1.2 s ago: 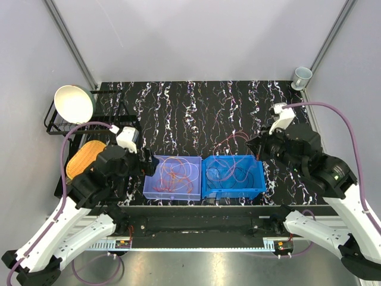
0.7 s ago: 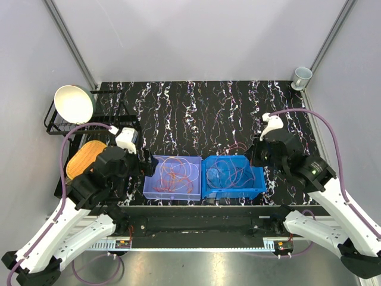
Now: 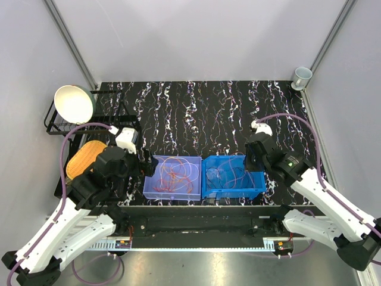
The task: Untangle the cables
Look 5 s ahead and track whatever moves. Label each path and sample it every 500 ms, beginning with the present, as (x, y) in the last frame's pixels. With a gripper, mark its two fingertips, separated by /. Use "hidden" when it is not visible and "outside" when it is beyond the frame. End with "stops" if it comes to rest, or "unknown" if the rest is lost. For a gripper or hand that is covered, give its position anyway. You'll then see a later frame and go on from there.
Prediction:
robot's right gripper: (245, 162)/(245, 162) (241, 164)/(241, 164) (236, 166)/(236, 166) (240, 165)/(240, 165) (237, 159)/(248, 159) (236, 139)/(258, 141) (245, 118)/(268, 119) (263, 124)/(285, 126) (269, 135)/(290, 139) (265, 136)/(284, 140) (266, 130)/(284, 134)

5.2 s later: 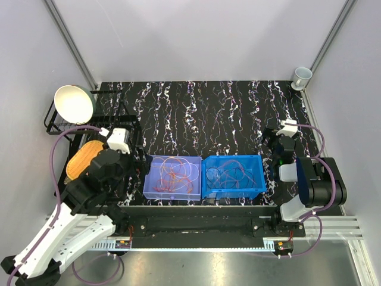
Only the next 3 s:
robot's left gripper: (130, 155)/(151, 157) (122, 155)/(144, 155) (103, 151)/(124, 144) (106, 146)/(126, 139) (112, 143)/(131, 139) (114, 138)/(134, 136) (114, 138)/(134, 136)

